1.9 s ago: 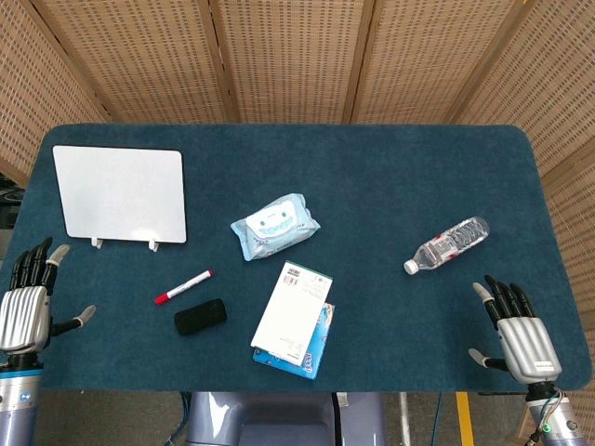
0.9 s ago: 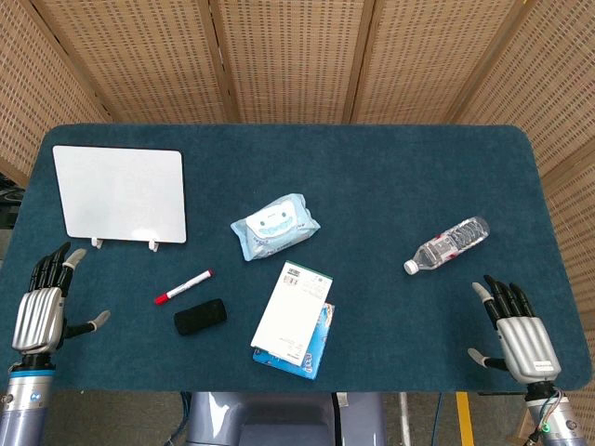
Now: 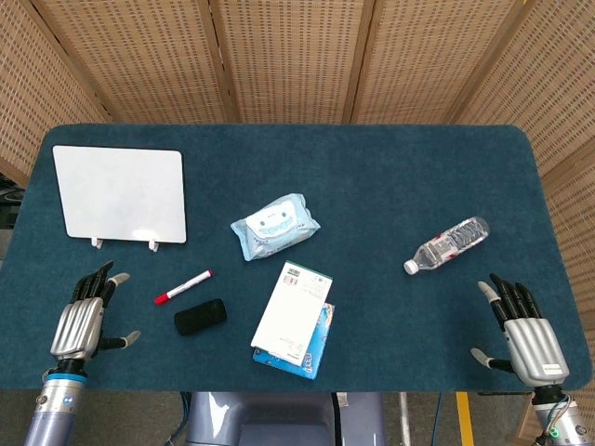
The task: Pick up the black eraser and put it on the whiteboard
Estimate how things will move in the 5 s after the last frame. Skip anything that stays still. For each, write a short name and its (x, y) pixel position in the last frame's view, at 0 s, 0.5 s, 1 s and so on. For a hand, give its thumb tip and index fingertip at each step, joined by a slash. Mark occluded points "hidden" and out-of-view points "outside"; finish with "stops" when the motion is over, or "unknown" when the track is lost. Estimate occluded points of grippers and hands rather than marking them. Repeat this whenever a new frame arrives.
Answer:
black eraser: (200, 317) (200, 317) (200, 317) (200, 317) (200, 317) (200, 317) (200, 317) (200, 317) (199, 313) (200, 308) (187, 288)
left hand: (139, 333)/(127, 276) (160, 333)/(152, 283) (177, 331)/(175, 285) (183, 335)/(180, 294) (188, 336)/(184, 297) (194, 336)/(191, 299) (202, 334)/(198, 298) (204, 331)/(201, 299) (203, 327)/(201, 299) (203, 322)/(202, 295) (191, 302)/(189, 275)
right hand: (472, 349)/(480, 282) (474, 351)/(481, 283) (474, 350)/(482, 282) (476, 350)/(484, 282) (477, 349)/(486, 282) (478, 349)/(487, 281) (479, 349)/(488, 281) stops

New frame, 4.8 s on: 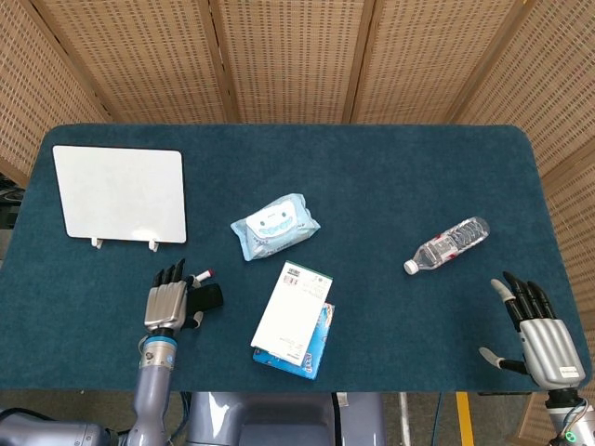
black eraser: (196, 300) (170, 263) (146, 218) (137, 196) (131, 190) stops
left hand: (200, 314)/(198, 287) (173, 277)/(170, 250) (147, 233)/(144, 205) (137, 211)/(137, 183) (131, 205)/(134, 178) (130, 207)/(134, 182) (132, 206)/(136, 180) (135, 204)/(138, 178) (133, 205)/(136, 180) (133, 206)/(135, 179) (134, 212)/(133, 171)

